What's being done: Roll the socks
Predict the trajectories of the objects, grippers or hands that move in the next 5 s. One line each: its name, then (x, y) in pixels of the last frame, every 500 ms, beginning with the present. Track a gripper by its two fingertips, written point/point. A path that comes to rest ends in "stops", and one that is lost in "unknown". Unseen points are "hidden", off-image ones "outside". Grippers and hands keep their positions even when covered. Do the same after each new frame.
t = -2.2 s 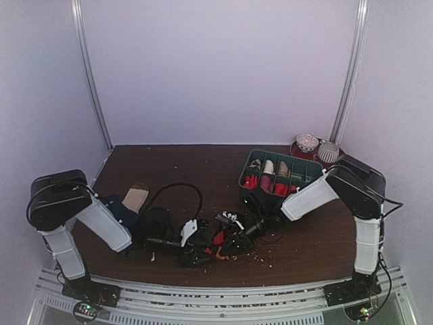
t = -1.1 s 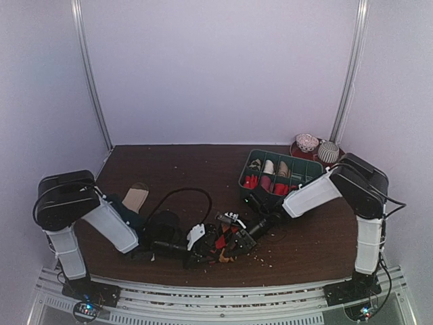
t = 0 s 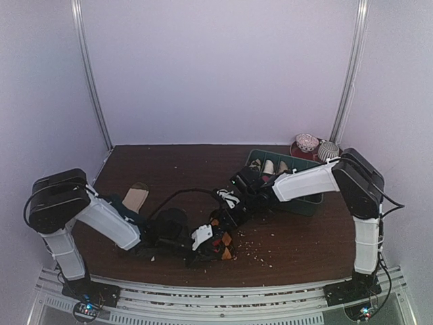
left gripper: (219, 256)/(219, 248) (221, 256)/(219, 250) (221, 255)/(219, 249) (221, 255)/(219, 248) (221, 254)/(219, 248) (221, 254)/(219, 248) (221, 254)/(219, 248) (221, 254)/(219, 248) (213, 254)/(217, 246) (211, 256)/(210, 245) (220, 260)/(216, 247)
right gripper: (218, 226)/(225, 232) (222, 225)/(229, 230) (230, 227)/(236, 233) (234, 249)/(240, 258) (231, 247)/(235, 257) (230, 247)/(233, 256) (225, 244)/(226, 255) (227, 245)/(228, 255) (225, 247)/(225, 253) (223, 250)/(227, 254) (225, 252)/(229, 255)

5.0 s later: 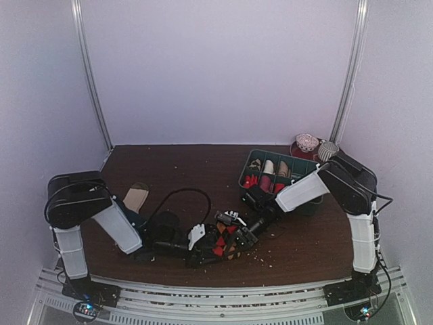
black argyle sock: (227, 241) (231, 240) (235, 234) (237, 236) (237, 236) (224, 240) (216, 243) stops
left gripper: (221, 260)/(216, 247) (229, 259)/(223, 250) (233, 255)/(230, 248) (235, 254)/(231, 247) (235, 254)/(231, 247) (213, 256)/(211, 246) (213, 261)/(208, 251) (216, 260)/(212, 251) (219, 257)/(216, 248) stops
right gripper: (225, 253)/(229, 255) (230, 252)/(235, 254) (235, 243)/(239, 250) (244, 244)/(245, 253) (241, 245)/(243, 254) (226, 251)/(228, 256) (219, 254)/(225, 259) (222, 253)/(227, 257) (229, 249)/(233, 254) (228, 248)/(236, 258) (223, 248)/(231, 257)

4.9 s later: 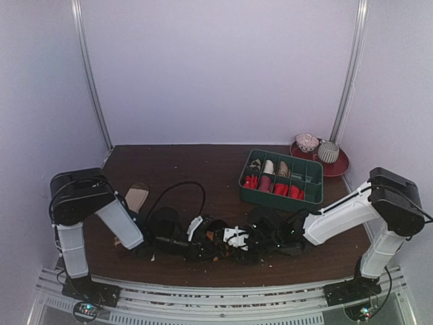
black argyle sock: (217, 240) (214, 237) (210, 239) (209, 240) (208, 240) (208, 240) (212, 241) (219, 236) (220, 236) (217, 237) (214, 237)
left gripper: (219, 255)/(216, 247) (215, 253)/(212, 245) (206, 251)/(206, 240) (207, 257)/(206, 244) (204, 253)/(203, 243) (202, 258)/(202, 244) (210, 252)/(210, 243) (215, 248)/(213, 241) (213, 247)/(211, 240) (206, 241)/(207, 235) (199, 235)/(202, 230)
right gripper: (223, 248)/(231, 257) (218, 244)/(226, 252) (213, 246)/(219, 251) (212, 247)/(219, 251) (212, 247)/(219, 251) (212, 247)/(219, 251) (216, 248)/(223, 252) (228, 241)/(233, 246) (228, 242)/(234, 249) (223, 244)/(229, 250) (218, 246)/(224, 250)

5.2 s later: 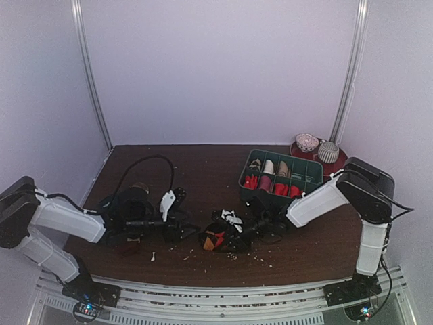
black argyle sock: (212, 238) (214, 238) (216, 237) (223, 235) (228, 235) (226, 236) (223, 235) (217, 235) stops
left gripper: (197, 232)/(200, 227) (212, 250)/(210, 236) (213, 248)/(214, 236) (220, 245)/(222, 235) (224, 242)/(226, 235) (222, 241)/(224, 235) (219, 242)/(221, 235) (213, 243)/(213, 235) (209, 244)/(207, 237) (211, 244)/(211, 238) (213, 243)/(213, 238)
right gripper: (216, 246)/(222, 251) (217, 246)/(223, 249) (218, 245)/(224, 249) (226, 243)/(231, 247) (233, 240)/(237, 245) (235, 239)/(238, 246) (230, 241)/(233, 247) (221, 242)/(225, 246) (217, 243)/(222, 247) (219, 245)/(224, 248) (221, 244)/(226, 247)

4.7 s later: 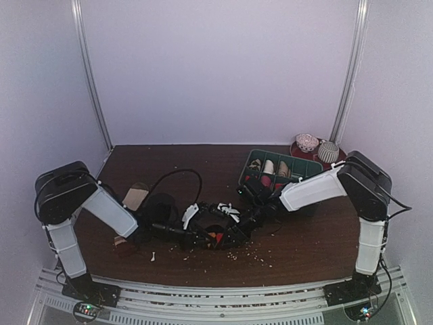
black argyle sock: (215, 238) (216, 238) (216, 238) (213, 238) (206, 243) (208, 247) (211, 247) (216, 245) (218, 244) stops
left gripper: (213, 243)/(212, 238) (214, 243)/(213, 238) (214, 243)/(213, 237) (209, 244)/(208, 238) (193, 248)/(194, 239) (202, 252)/(201, 241) (208, 250)/(206, 244) (211, 249)/(210, 243) (214, 248)/(212, 243) stops
right gripper: (219, 245)/(224, 248) (223, 242)/(229, 247) (222, 244)/(228, 249) (217, 244)/(224, 249) (211, 249)/(217, 252) (211, 252)/(218, 254) (214, 251)/(220, 253) (219, 237)/(228, 239) (234, 195)/(241, 202) (232, 204)/(241, 211) (226, 230)/(236, 235)

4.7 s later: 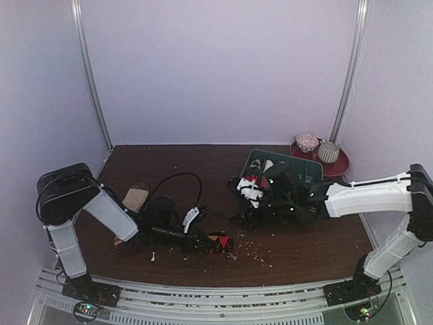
left gripper: (216, 246)/(214, 242) (216, 246)/(214, 242) (215, 246)/(214, 241) (212, 248)/(211, 243) (209, 251)/(207, 246) (213, 249)/(212, 243) (215, 248)/(215, 242) (215, 248)/(215, 242) (214, 247)/(214, 241) (213, 247)/(213, 240) (203, 235)/(205, 230)
right gripper: (228, 219)/(239, 225) (225, 236)/(234, 241) (221, 246)/(228, 249) (216, 248)/(223, 250) (215, 251)/(222, 253) (224, 248)/(229, 252) (221, 247)/(228, 255) (217, 247)/(223, 256) (214, 247)/(220, 255) (213, 246)/(219, 255) (212, 241)/(219, 249)

